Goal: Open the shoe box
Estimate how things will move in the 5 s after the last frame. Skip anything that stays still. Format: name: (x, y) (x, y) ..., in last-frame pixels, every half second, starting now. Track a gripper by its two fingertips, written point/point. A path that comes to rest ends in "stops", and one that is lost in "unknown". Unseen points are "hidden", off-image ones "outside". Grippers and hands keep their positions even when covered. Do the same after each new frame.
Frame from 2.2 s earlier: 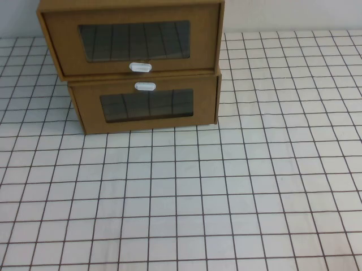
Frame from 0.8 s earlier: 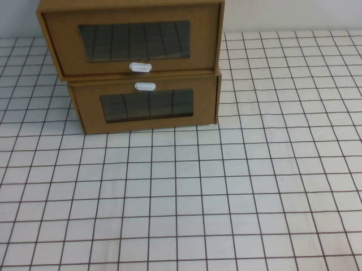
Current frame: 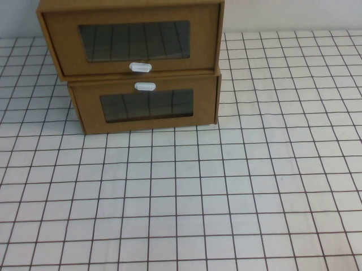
right gripper: outside outside outside outside outside outside outside outside (237, 147)/(247, 168) (202, 130)/(203, 155) (153, 102)/(143, 131)

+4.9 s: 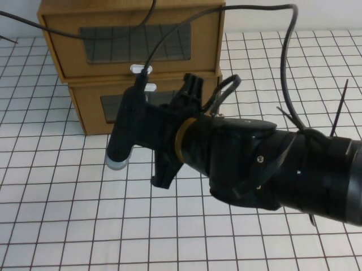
brown cardboard shoe box drawer: (136, 29) (137, 30) (137, 33) (138, 35) (138, 35) (138, 35) (138, 35) (141, 36) (143, 37) (146, 42) (147, 62)
right gripper: (155, 107)/(145, 137) (144, 78)/(136, 105) (144, 77)/(137, 100) (144, 76)/(139, 95) (141, 71)/(137, 89) (139, 69)/(136, 84) (140, 72)/(138, 79) (143, 75)/(141, 82) (146, 78)/(144, 85) (150, 87)/(148, 94) (158, 117)/(156, 125)

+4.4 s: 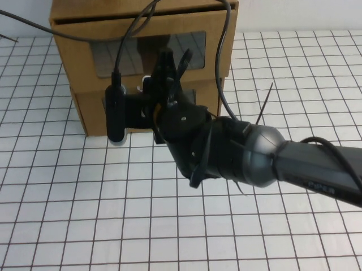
brown cardboard shoe box drawer: (145, 38) (147, 58) (148, 78) (150, 90) stops
left gripper: outside outside outside outside outside outside outside (2, 221)/(7, 224) (4, 227)/(13, 229) stops
right gripper: (148, 81)/(147, 88) (156, 111)/(154, 119) (164, 142)/(162, 150) (169, 160)/(166, 168) outside outside outside outside outside outside outside

